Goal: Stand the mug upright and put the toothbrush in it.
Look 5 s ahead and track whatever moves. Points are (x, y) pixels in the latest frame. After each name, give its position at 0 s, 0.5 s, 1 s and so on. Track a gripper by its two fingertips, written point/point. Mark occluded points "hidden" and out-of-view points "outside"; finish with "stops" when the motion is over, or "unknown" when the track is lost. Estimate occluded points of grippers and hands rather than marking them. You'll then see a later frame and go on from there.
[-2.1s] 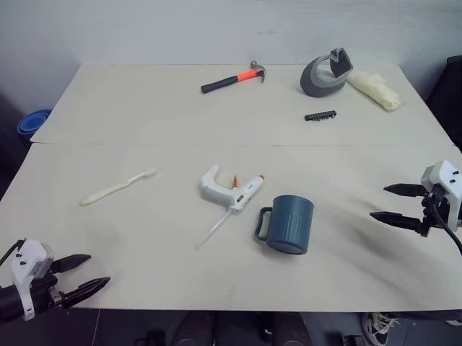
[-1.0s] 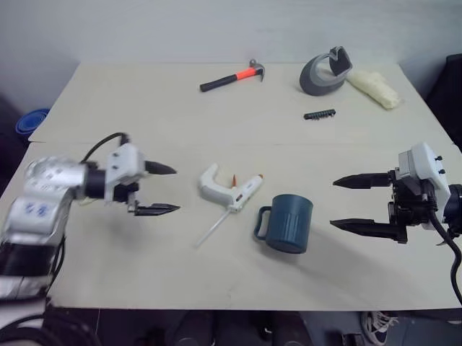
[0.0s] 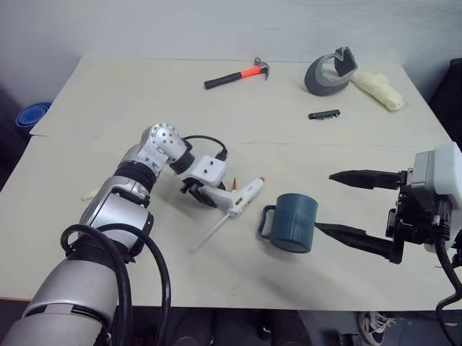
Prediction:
white hot glue gun: (230, 198) (166, 183) (48, 188) (10, 215) (12, 219) hidden hidden (29, 211) stops
dark blue mug: (287, 223) (287, 223) (287, 223) (287, 223) (287, 223) (287, 223) (287, 223) (288, 223) (295, 223) (298, 225) (298, 231)
left gripper: (226, 191)/(217, 207) (163, 182)/(159, 195) (45, 196)/(48, 205) (12, 219)/(16, 226) (41, 205)/(48, 210) (153, 169)/(170, 187) (211, 176)/(226, 197) (254, 194)/(261, 217) (270, 203)/(274, 221) (273, 213)/(274, 221) (276, 216)/(276, 223)
right gripper: (328, 177)/(314, 224) (304, 174)/(296, 221) (278, 170)/(278, 214) (272, 171)/(275, 215) (276, 176)/(278, 219) (290, 183)/(290, 227) (316, 183)/(312, 225) (346, 178)/(336, 219) (355, 181)/(341, 220) (357, 177)/(341, 216) (357, 177)/(341, 216)

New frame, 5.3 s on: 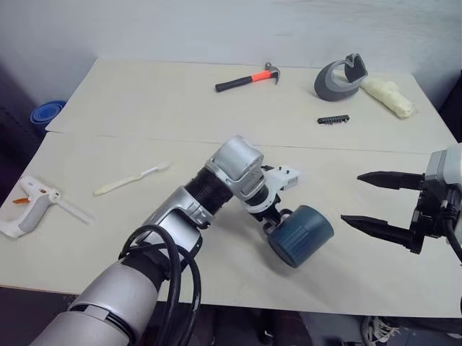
dark blue mug: (299, 235) (271, 175) (260, 155) (253, 170) (249, 174) (246, 174) stops
cream and white toothbrush: (118, 186) (118, 186) (118, 186) (118, 186) (118, 186) (118, 186) (118, 186) (127, 172) (201, 87) (241, 102) (253, 146)
left gripper: (278, 218)/(278, 224) (255, 163)/(254, 168) (239, 136)/(241, 141) (219, 149)/(235, 164) (191, 156)/(205, 176) (160, 161)/(169, 183) (129, 165)/(133, 190) (139, 159)/(141, 168) (206, 71)/(212, 75) (244, 85)/(251, 92) (253, 112)/(265, 125)
right gripper: (357, 177)/(341, 216) (353, 173)/(339, 214) (347, 160)/(335, 200) (338, 158)/(327, 198) (327, 161)/(317, 200) (316, 163)/(307, 203) (305, 166)/(296, 206) (313, 161)/(301, 201) (322, 167)/(309, 205) (329, 166)/(313, 203) (331, 164)/(315, 200)

